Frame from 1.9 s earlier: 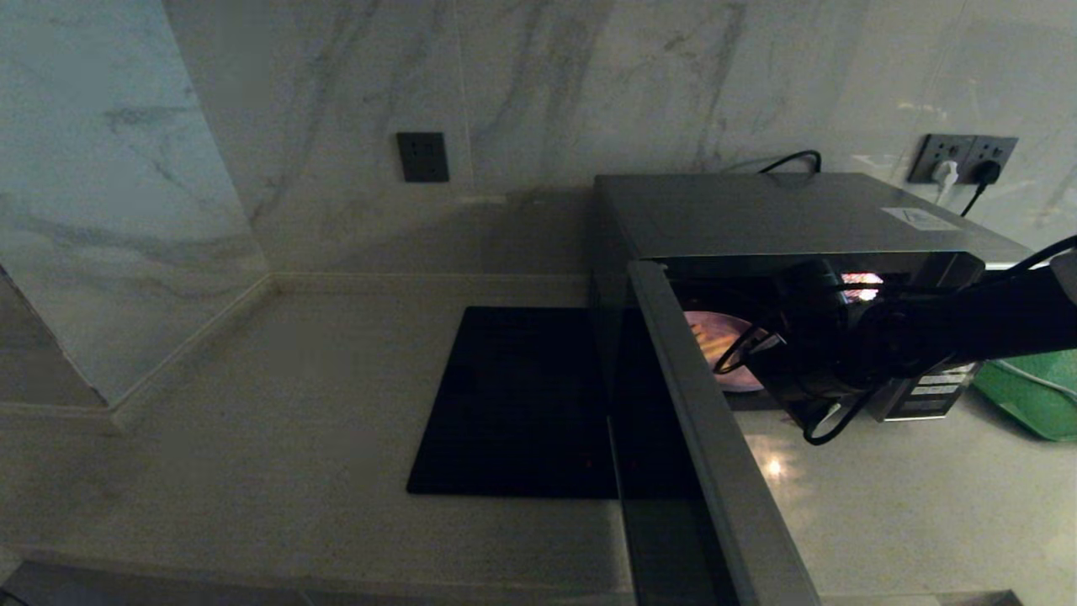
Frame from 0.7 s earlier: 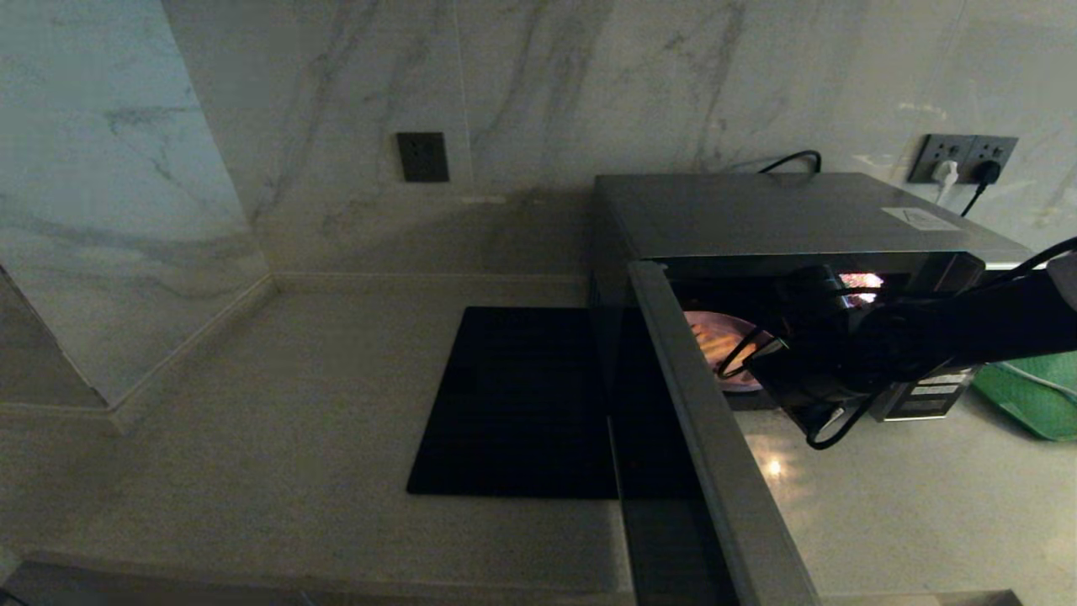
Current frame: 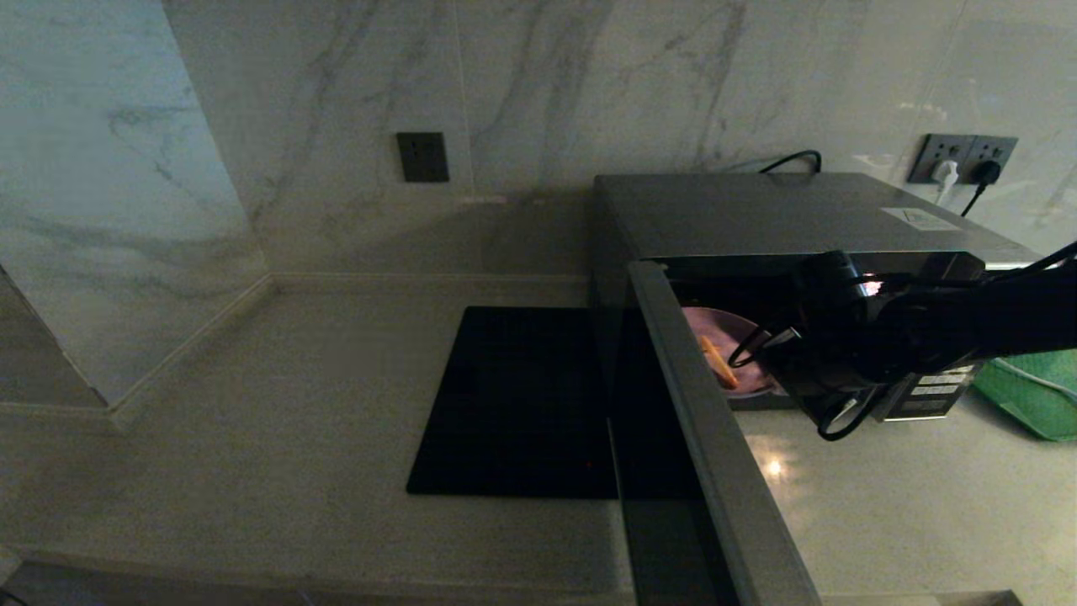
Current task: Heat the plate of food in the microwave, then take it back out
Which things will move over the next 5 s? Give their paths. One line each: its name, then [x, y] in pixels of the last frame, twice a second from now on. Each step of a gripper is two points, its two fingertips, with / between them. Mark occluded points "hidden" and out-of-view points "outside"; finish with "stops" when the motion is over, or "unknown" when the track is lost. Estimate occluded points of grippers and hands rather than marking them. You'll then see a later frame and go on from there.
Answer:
purple plate of fries: [714, 352] [715, 352] [742, 359] [779, 380] [815, 401] [836, 404] [865, 412] [896, 423] [927, 433] [968, 443] [1012, 452]
robot's right gripper: [760, 375]/[762, 377] [765, 375]/[767, 377] [792, 377]/[794, 379] [843, 406]/[845, 408] [881, 433]/[883, 436] [901, 434]/[903, 437] [935, 444]/[937, 447] [964, 457]/[967, 460] [1003, 475]/[1005, 478] [1056, 495]/[1059, 499] outside

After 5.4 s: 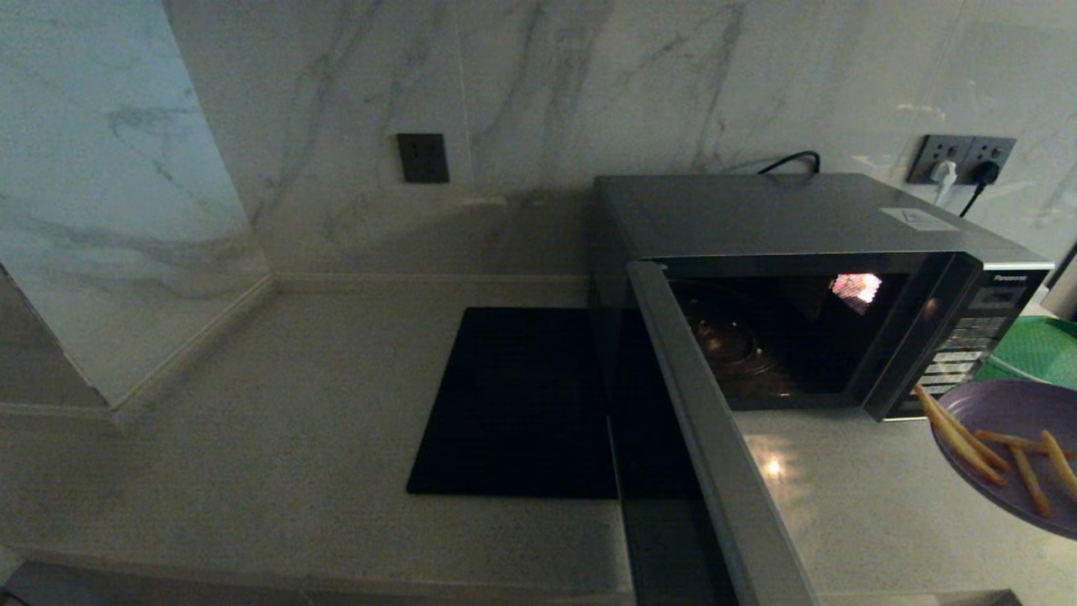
purple plate of fries: [1047, 460] [1059, 450] [1072, 441] [1075, 441] [1075, 456] [1075, 475] [1075, 485] stops

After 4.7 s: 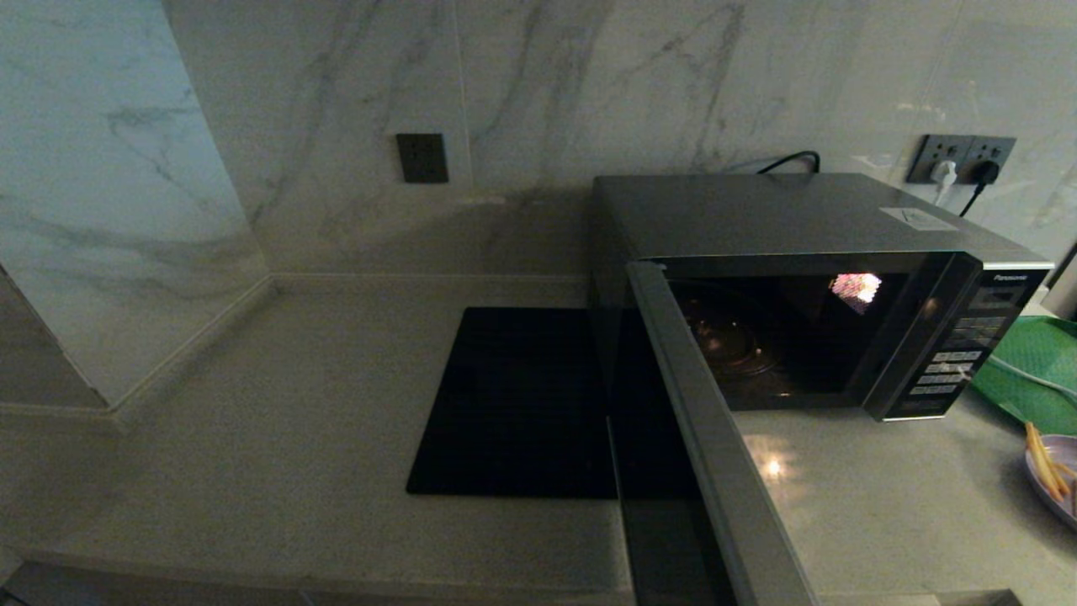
robot's right gripper: outside [1057, 293]/outside [1064, 255]/outside [1036, 265]/outside [1013, 292]/[1015, 293] [950, 256]/[953, 256] [792, 253]/[796, 253] [700, 315]/[704, 314] [654, 385]/[658, 384] [650, 429]/[653, 427] [647, 454]/[650, 453]

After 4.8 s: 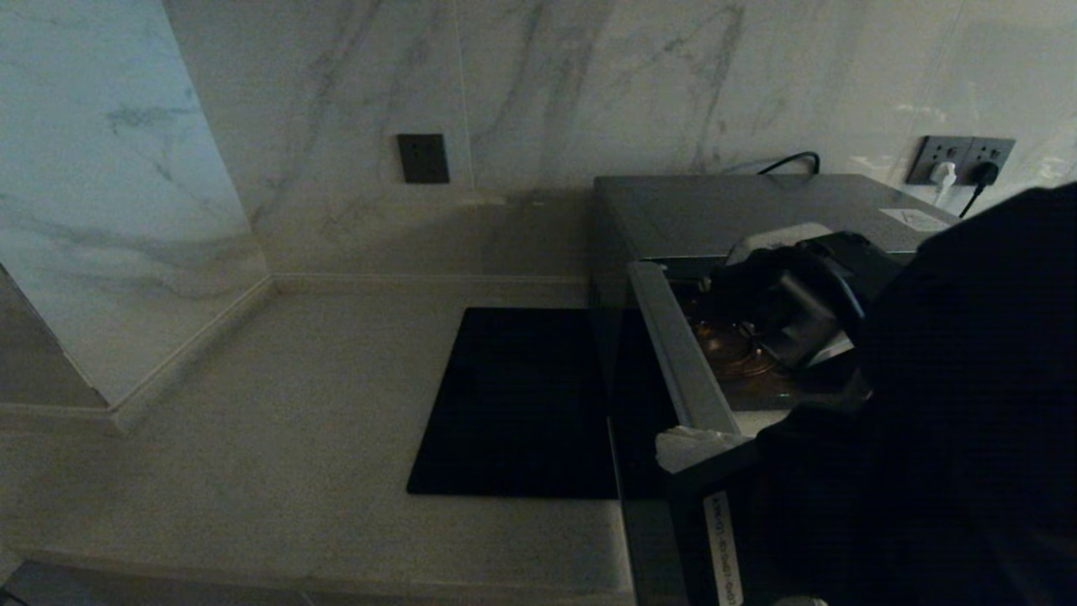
black microwave door with silver trim: [693, 480] [712, 477] [751, 465] [797, 425] [811, 372] [812, 359] [806, 353] [801, 349] [795, 345] stops
robot's right gripper: [644, 443]/[648, 441] [670, 459]/[674, 458] [730, 422]/[733, 422] [805, 400]/[809, 400] [836, 362]/[839, 363] [810, 325]/[813, 326] [818, 310]/[821, 311] [829, 310]/[831, 310] [808, 297]/[810, 298] [795, 288]/[798, 289] [802, 325]/[804, 325]

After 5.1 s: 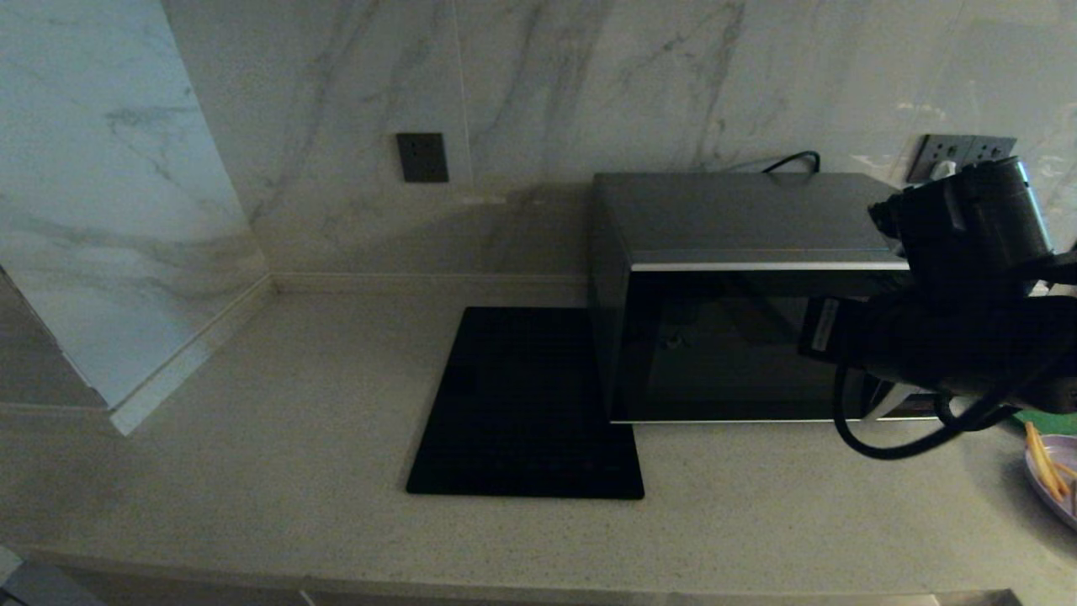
robot's right gripper: [798, 328]/[800, 328] [744, 333]/[746, 333] [742, 255]/[744, 255] [992, 143]/[996, 144] outside outside outside outside outside stops

